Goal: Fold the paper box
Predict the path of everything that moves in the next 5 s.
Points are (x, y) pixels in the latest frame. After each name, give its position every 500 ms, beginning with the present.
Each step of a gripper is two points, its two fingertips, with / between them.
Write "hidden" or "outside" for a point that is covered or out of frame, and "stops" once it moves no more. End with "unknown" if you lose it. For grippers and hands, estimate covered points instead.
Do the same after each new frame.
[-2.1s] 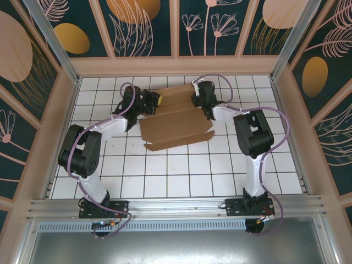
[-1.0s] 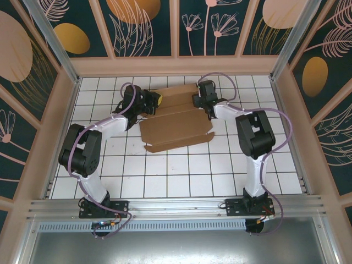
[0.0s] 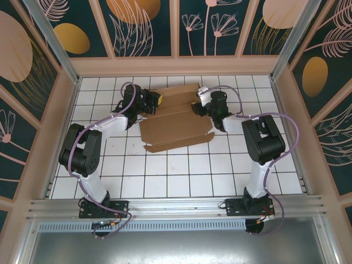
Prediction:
brown cardboard box: (175, 118) (175, 118) (176, 121) (176, 127) (176, 132) (177, 132) (176, 133) (175, 133) (173, 132) (175, 132) (176, 130)
robot's left gripper: (161, 97)/(161, 97) (161, 96)/(161, 96) (162, 102)/(163, 96) (152, 116)/(156, 110) (141, 104)/(148, 99) (140, 112)/(147, 108) (146, 109)/(151, 105) (149, 106)/(150, 104) (152, 104)/(152, 103) (151, 107)/(153, 103) (138, 110)/(141, 108)
robot's right gripper: (194, 103)/(201, 98) (197, 95)/(198, 94) (200, 98)/(200, 98) (204, 102)/(204, 102) (203, 108)/(204, 108) (204, 109)/(205, 109) (203, 110)/(203, 109) (202, 110)/(203, 110) (202, 110)/(202, 110) (203, 110)/(204, 110) (206, 110)/(207, 110)

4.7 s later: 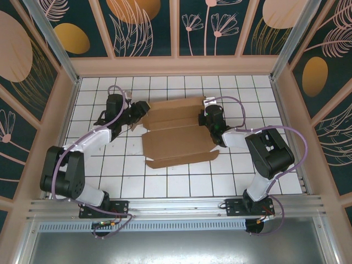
robot's left gripper: (146, 109)/(149, 106) (142, 116)/(144, 114) (144, 117)/(145, 117) (132, 118)/(135, 116) (130, 115)/(134, 110) (138, 118)/(141, 113) (144, 119)/(146, 115) (143, 119)/(145, 115) (132, 120)/(132, 119) (143, 120)/(143, 120) (142, 118)/(143, 118)

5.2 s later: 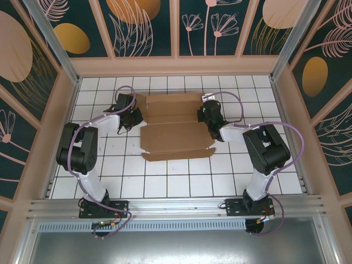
robot's left gripper: (139, 119)/(139, 119) (141, 116)/(141, 116) (149, 118)/(149, 118) (142, 116)/(142, 116) (109, 98)/(114, 95) (125, 108)/(130, 106) (137, 112)/(141, 110) (130, 113)/(135, 110) (129, 110)/(134, 107) (132, 106)/(138, 103) (134, 113)/(140, 110)
robot's right gripper: (204, 107)/(205, 107) (204, 107)/(205, 107) (204, 107)/(204, 107) (205, 106)/(206, 106) (206, 106)/(206, 106) (205, 106)/(206, 106) (204, 106)/(205, 105) (202, 102)/(203, 102) (199, 99)/(200, 99) stops

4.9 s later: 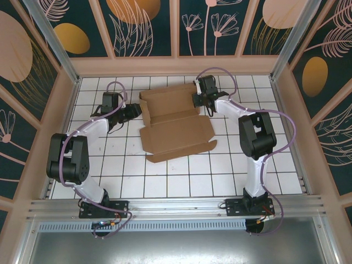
brown cardboard box: (176, 122) (177, 123) (177, 122) (175, 121) (173, 120) (171, 121) (166, 122) (165, 124) (166, 126) (170, 126) (172, 127)
robot's left gripper: (133, 113)/(140, 110) (137, 112)/(145, 109) (136, 111)/(144, 109) (136, 112)/(145, 109) (138, 104)/(148, 102) (137, 105)/(143, 104) (136, 104)/(137, 104) (136, 105)/(136, 105) (133, 110)/(141, 108) (133, 113)/(142, 110) (134, 99)/(142, 96)
robot's right gripper: (198, 98)/(198, 98) (198, 98)/(198, 98) (198, 98)/(198, 98) (198, 98)/(198, 98) (198, 98)/(198, 98) (196, 99)/(197, 99) (194, 102)/(195, 102) (194, 104)/(194, 104) (198, 110)/(199, 110) (201, 108)/(202, 108) (202, 108)/(203, 108)

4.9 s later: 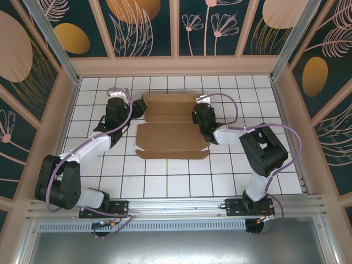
brown cardboard box: (172, 127) (173, 127) (173, 127) (173, 127) (173, 127) (173, 127) (173, 127) (172, 124) (174, 112) (172, 109) (170, 109)
robot's left gripper: (134, 104)/(143, 101) (140, 101)/(145, 98) (141, 100)/(144, 98) (141, 99)/(144, 97) (140, 100)/(145, 97) (132, 89)/(140, 86) (132, 96)/(137, 94) (131, 96)/(137, 93) (126, 80)/(131, 77) (126, 82)/(133, 79) (117, 116)/(130, 105)
robot's right gripper: (202, 108)/(203, 108) (202, 109)/(203, 108) (193, 106)/(203, 104) (199, 96)/(208, 95) (198, 97)/(205, 98) (203, 88)/(209, 88) (199, 92)/(199, 92) (199, 88)/(200, 88) (208, 99)/(208, 99) (194, 120)/(200, 120) (185, 99)/(200, 91)

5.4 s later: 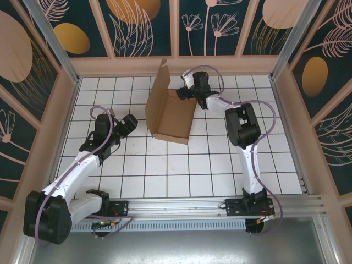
brown cardboard box: (170, 109) (163, 103) (169, 102) (174, 102) (177, 102) (178, 106) (177, 107) (177, 107) (177, 106) stops
robot's left gripper: (122, 128)/(134, 119) (121, 123)/(133, 115) (120, 122)/(132, 115) (119, 122)/(131, 114) (120, 121)/(131, 114) (119, 119)/(130, 113) (118, 108)/(131, 104) (122, 96)/(137, 96) (131, 95)/(142, 98) (138, 89)/(143, 91) (142, 92)/(142, 92)
robot's right gripper: (180, 90)/(192, 82) (184, 93)/(189, 90) (199, 111)/(201, 110) (200, 115)/(210, 115) (202, 116)/(207, 116) (204, 119)/(206, 119) (200, 104)/(212, 103) (209, 94)/(220, 88) (206, 95)/(214, 88) (206, 88)/(208, 85) (203, 88)/(203, 88)

